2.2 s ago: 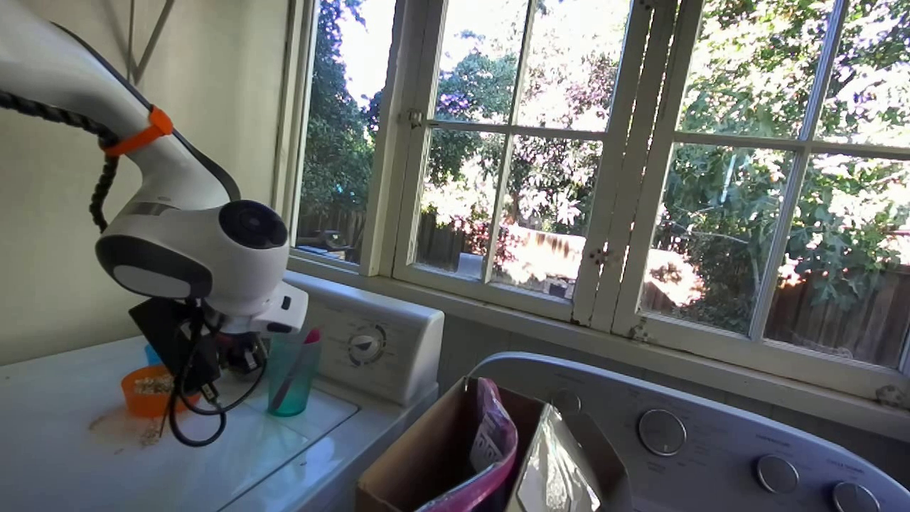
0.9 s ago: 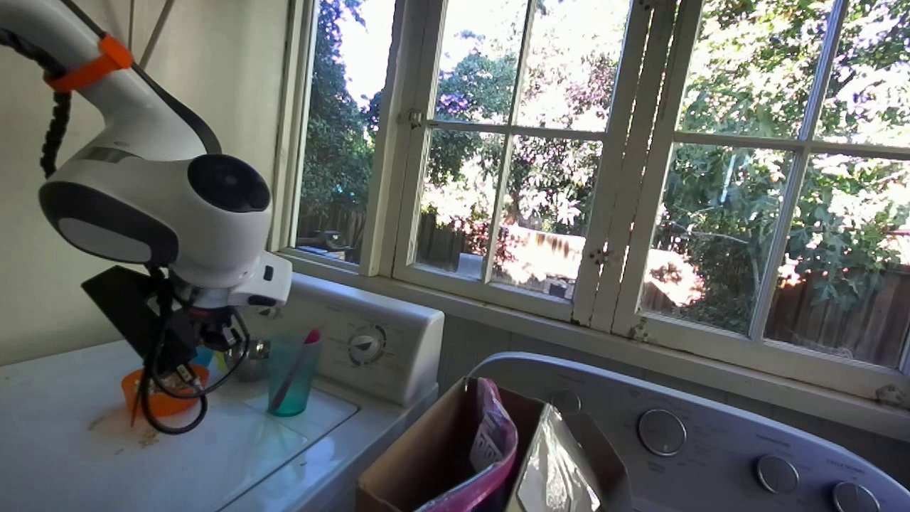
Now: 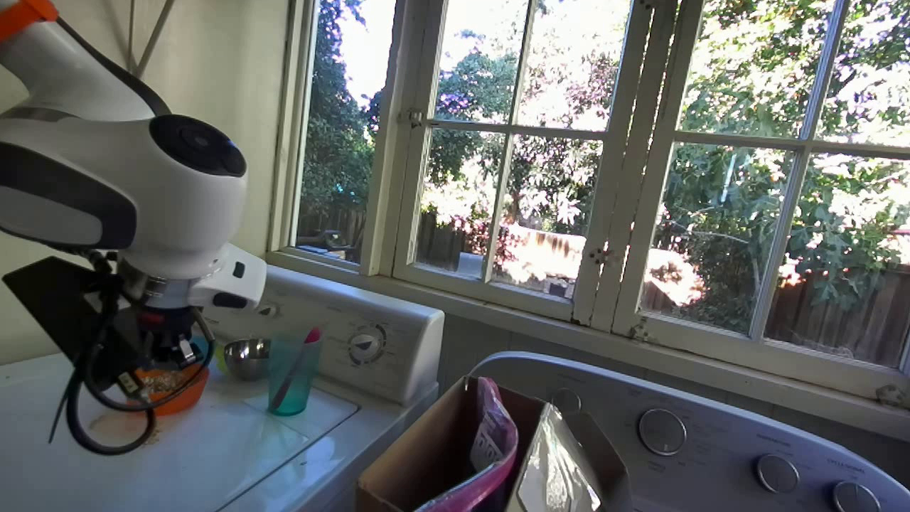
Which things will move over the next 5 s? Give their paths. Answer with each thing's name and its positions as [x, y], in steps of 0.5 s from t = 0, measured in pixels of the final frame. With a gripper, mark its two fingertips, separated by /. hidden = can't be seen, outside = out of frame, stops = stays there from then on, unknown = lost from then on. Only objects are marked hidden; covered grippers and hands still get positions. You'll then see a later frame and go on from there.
orange bowl: [164, 390] [164, 391] [162, 392] [165, 394] [169, 390] [139, 388] [114, 389] stops
gripper: [149, 367]/[147, 365] [152, 370]/[150, 368] [163, 377]/[160, 375] [175, 389]/[172, 388] [175, 385]/[172, 384] [116, 384]/[114, 382] [85, 382]/[83, 379] [110, 386]/[109, 383] [139, 370]/[139, 367] [174, 350]/[173, 347] [213, 344]/[212, 342]

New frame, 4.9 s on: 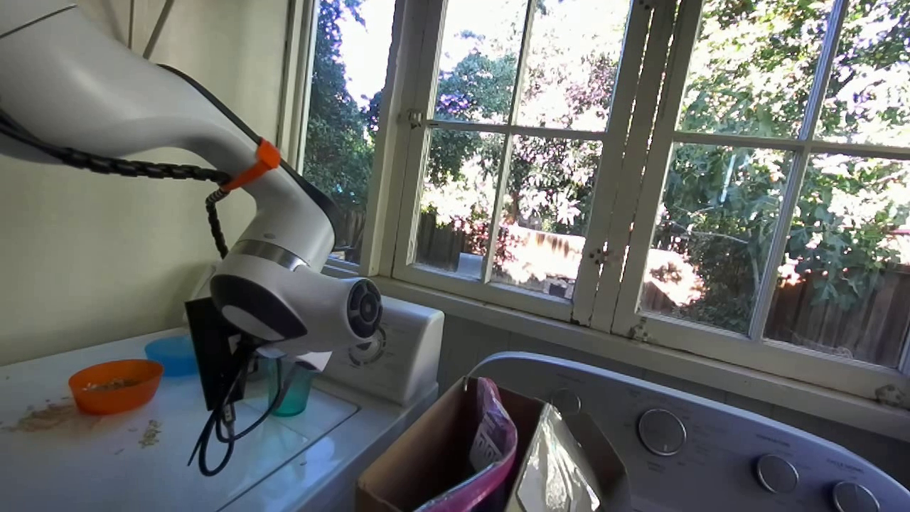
gripper: [208, 344]/[207, 341] [232, 354]/[231, 351] [240, 381]/[238, 379] [257, 367]/[255, 366] [251, 334]/[249, 333] [173, 321]/[170, 319] [81, 339]/[78, 337] [94, 360]/[92, 357] [104, 377]/[102, 375] stops

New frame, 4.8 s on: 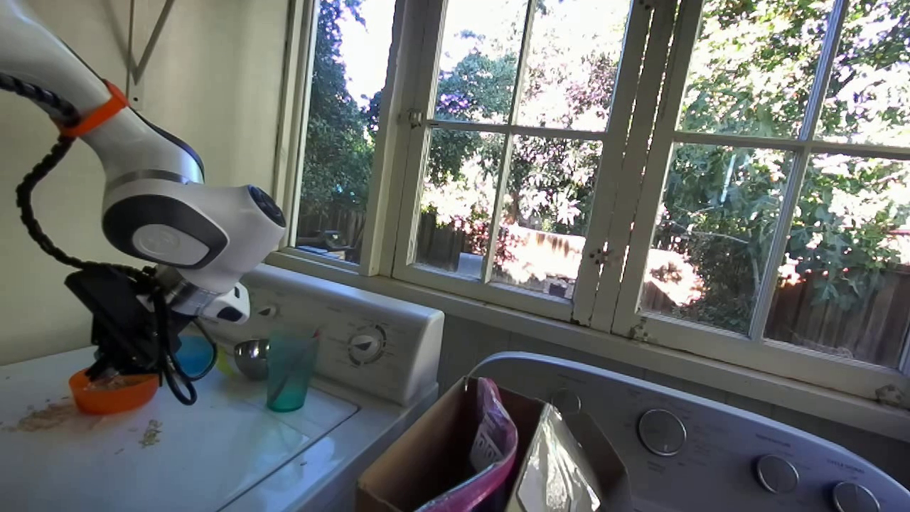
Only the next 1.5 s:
gripper: [95, 378]/[93, 376] [101, 378]/[100, 376] [115, 385]/[113, 383] [131, 392]/[119, 381]

